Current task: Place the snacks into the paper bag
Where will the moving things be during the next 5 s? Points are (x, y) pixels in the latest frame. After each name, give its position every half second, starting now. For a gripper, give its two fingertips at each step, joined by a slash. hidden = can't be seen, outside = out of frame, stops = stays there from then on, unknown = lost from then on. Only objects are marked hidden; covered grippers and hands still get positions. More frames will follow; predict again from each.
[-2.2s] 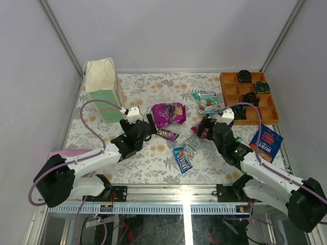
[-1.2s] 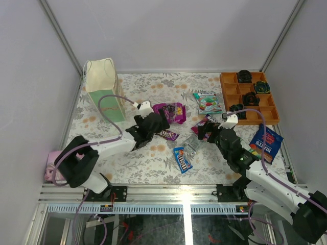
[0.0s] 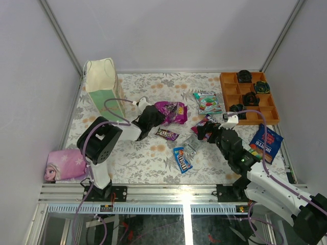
large magenta snack bag: (171, 113) (165, 112) (151, 110) (132, 104) (116, 101) (98, 91) (82, 68) (86, 66) (89, 62) (86, 58) (84, 54)
green and cream paper bag: (105, 91) (105, 91) (105, 91) (105, 91) (105, 91) (105, 91) (105, 91) (105, 91) (105, 87) (105, 84) (104, 83)
robot's left gripper: (161, 116)/(163, 115) (159, 112)/(159, 112) (145, 107)/(146, 107) (126, 102)/(127, 102) (109, 100)/(110, 100) (97, 88)/(97, 88) (83, 73)/(84, 73) (88, 72)/(89, 72) (91, 67)/(92, 67) (84, 61)/(85, 61) (84, 56)/(84, 56)

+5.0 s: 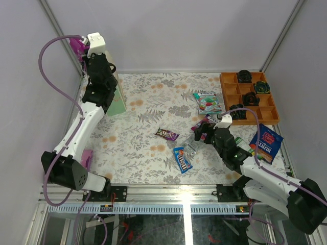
large magenta snack bag: (83, 54) (93, 58) (98, 68) (104, 76) (108, 82) (104, 86) (97, 90) (96, 93) hidden hidden (103, 110)
green and cream paper bag: (104, 83) (104, 84) (106, 87) (108, 96) (112, 99) (112, 98) (108, 104) (106, 105) stops
robot's left gripper: (84, 56)/(84, 56) (92, 60)/(93, 60) (98, 71)/(98, 71) (105, 79)/(105, 79) (110, 83)/(111, 83) (105, 88)/(106, 88) (98, 92)/(99, 92) (101, 96)/(102, 96) (96, 93)/(107, 89) (96, 88)/(108, 82) (131, 107)/(143, 104)

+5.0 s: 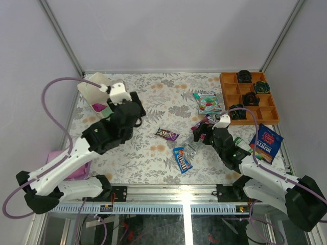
brown and purple M&M's packet: (167, 134) (167, 134) (167, 134) (167, 134) (167, 134) (166, 131) (165, 128) (144, 115) (118, 109) hidden hidden
robot's left gripper: (128, 104)/(140, 101) (145, 132)/(157, 130) (149, 134)/(161, 130) (151, 135)/(162, 131) (159, 132)/(161, 131) (160, 130)/(160, 130) (161, 122)/(161, 122) (139, 110)/(139, 110) (113, 105)/(114, 105) (96, 92)/(96, 92) (93, 83)/(94, 82)

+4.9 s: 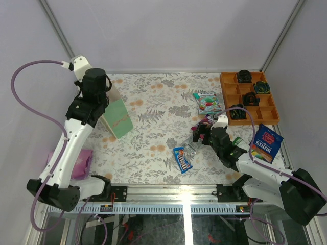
blue M&M's packet: (182, 160) (182, 160) (182, 160) (182, 160) (182, 160) (182, 160) (182, 159) (181, 154) (156, 137) (116, 116) (108, 100)
robot's left gripper: (92, 82)/(92, 82) (95, 91)/(100, 88) (114, 95)/(122, 91) (147, 134)/(157, 132) (166, 149)/(175, 147) (173, 151)/(182, 149) (176, 152)/(180, 151) (179, 146)/(179, 146) (153, 129)/(153, 129) (109, 109)/(109, 109) (98, 89)/(99, 89)

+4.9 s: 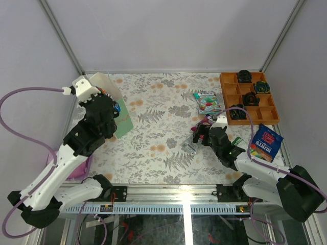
blue M&M's packet: (108, 101) (106, 94) hidden hidden (108, 110) stops
robot's left gripper: (99, 91)/(99, 91) (94, 83)/(94, 83) (104, 91)/(105, 90) (104, 93)/(111, 88) (138, 99)/(148, 97) (157, 125)/(168, 125) (177, 131)/(187, 132) (190, 126)/(199, 128) (191, 126)/(200, 128) (190, 123)/(199, 125) (189, 120)/(197, 121)
robot's right gripper: (194, 133)/(210, 134) (194, 133)/(210, 134) (194, 133)/(209, 134) (194, 133)/(209, 134) (194, 130)/(210, 132) (203, 129)/(219, 132) (211, 127)/(227, 133) stops

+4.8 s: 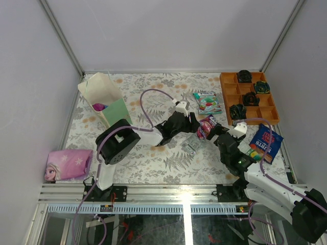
pink and purple candy bag: (205, 127) (205, 127) (205, 127) (197, 121) (176, 106) (146, 100) (115, 96) (105, 96) hidden hidden hidden
robot's left gripper: (189, 121)/(198, 122) (189, 122)/(197, 123) (196, 123)/(197, 123) (192, 120)/(192, 120) (173, 104)/(173, 104) (148, 89)/(149, 89) (115, 94)/(115, 93) (109, 93)/(109, 93) (107, 88)/(108, 88) (109, 95)/(109, 95) (105, 96)/(110, 95)

